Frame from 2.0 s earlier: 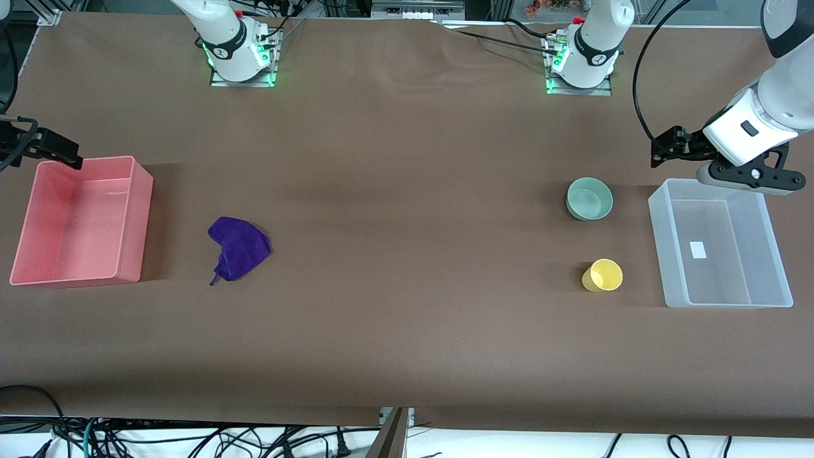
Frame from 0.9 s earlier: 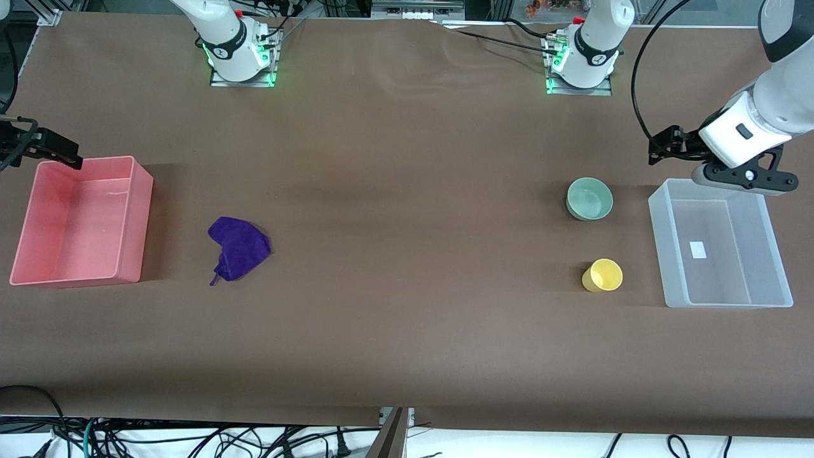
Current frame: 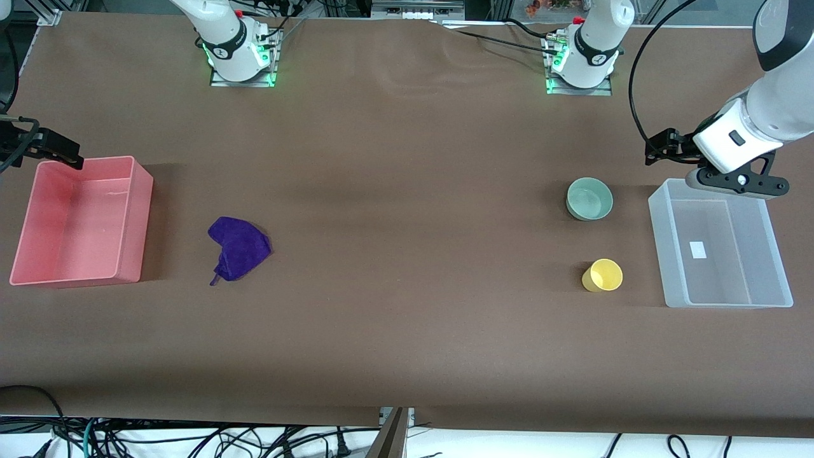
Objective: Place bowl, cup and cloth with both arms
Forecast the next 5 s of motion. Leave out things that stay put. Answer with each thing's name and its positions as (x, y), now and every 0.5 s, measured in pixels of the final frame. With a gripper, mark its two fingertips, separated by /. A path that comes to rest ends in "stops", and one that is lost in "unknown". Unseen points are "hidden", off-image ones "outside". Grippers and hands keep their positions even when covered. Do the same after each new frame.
purple cloth: (239, 248) (239, 248) (239, 248) (239, 248) (239, 248) (239, 248) (237, 250) (156, 228) (75, 196) (97, 209) (106, 215)
green bowl: (589, 198) (589, 198) (589, 198) (589, 198) (589, 200) (589, 202) (592, 203) (650, 201) (722, 214) (712, 231) (707, 238)
robot's left gripper: (649, 160)/(696, 168) (653, 161)/(701, 168) (645, 157)/(687, 170) (610, 183)/(642, 203) (604, 204)/(629, 227) (597, 214)/(610, 226) (603, 221)/(604, 221) (669, 221)/(670, 222) (734, 238)/(735, 240) (716, 254)/(724, 264) (711, 236)/(739, 266)
robot's right gripper: (22, 162)/(79, 164) (38, 170)/(92, 172) (116, 217)/(156, 217) (184, 246)/(217, 249) (206, 256)/(237, 260) (220, 257)/(238, 260) (227, 259)/(228, 259) (124, 223)/(126, 223) (49, 195)/(51, 195) (75, 206)/(77, 206) (48, 218)/(74, 211)

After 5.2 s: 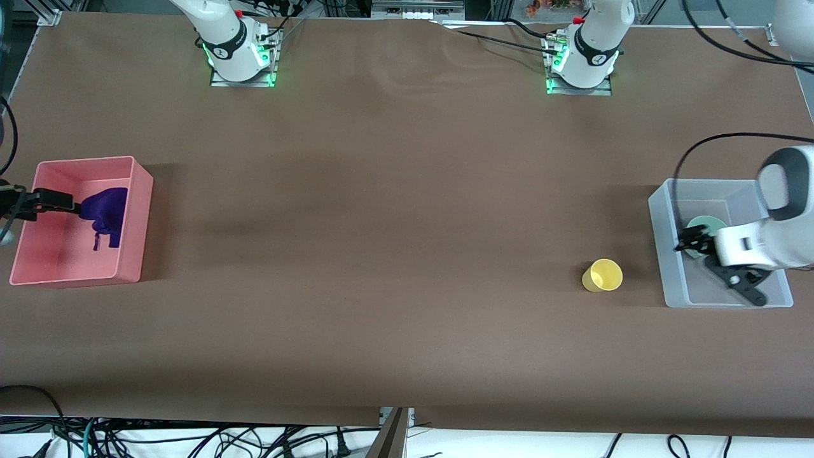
yellow cup: (603, 275) (603, 275) (603, 275) (598, 263) (598, 263) (594, 265) (636, 251) (678, 237) (717, 224) (712, 229) (711, 230)
robot's left gripper: (679, 247)/(711, 272) (613, 284)/(641, 297) (603, 289)/(621, 298) (602, 274)/(626, 285) (600, 266)/(622, 277) (608, 270)/(610, 271) (654, 253)/(655, 253) (741, 216)/(742, 217) (736, 230)/(737, 231) (726, 227)/(745, 240) (720, 208)/(762, 228)
robot's right gripper: (39, 216)/(80, 209) (69, 180)/(119, 173) (33, 165)/(86, 161) (32, 150)/(86, 147) stops

